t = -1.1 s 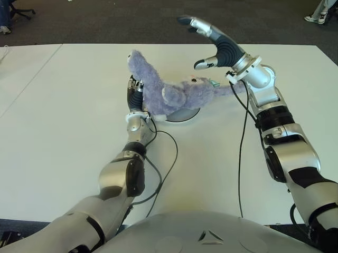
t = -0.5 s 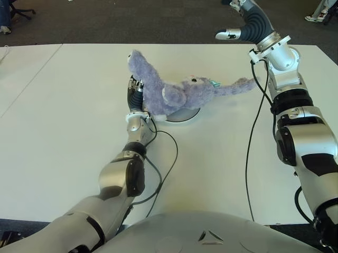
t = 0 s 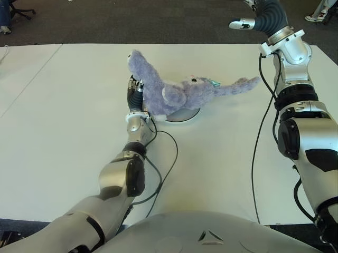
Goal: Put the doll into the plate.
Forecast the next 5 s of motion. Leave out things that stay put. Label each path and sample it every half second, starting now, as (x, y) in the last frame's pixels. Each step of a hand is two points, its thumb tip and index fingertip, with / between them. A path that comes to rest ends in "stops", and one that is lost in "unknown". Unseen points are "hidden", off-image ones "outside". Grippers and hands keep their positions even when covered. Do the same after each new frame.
right robot hand: (229, 25)/(238, 0) (260, 25)/(270, 4) (286, 33)/(298, 5) (280, 45)/(295, 25) (275, 57)/(291, 44) (267, 67)/(284, 60) (256, 72)/(269, 69) (247, 75)/(258, 75) (245, 75)/(255, 75) (239, 76)/(250, 74) (229, 79)/(242, 74)

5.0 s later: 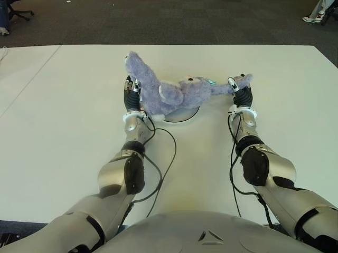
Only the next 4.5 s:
left robot hand: (137, 80)/(129, 76) (139, 82)/(130, 77) (138, 83)/(130, 80) (138, 85)/(130, 81) (137, 85)/(129, 81) stops
right robot hand: (229, 79)/(242, 74) (222, 83)/(242, 75) (214, 88)/(238, 75) (213, 88)/(236, 75) (212, 87)/(234, 75) stops

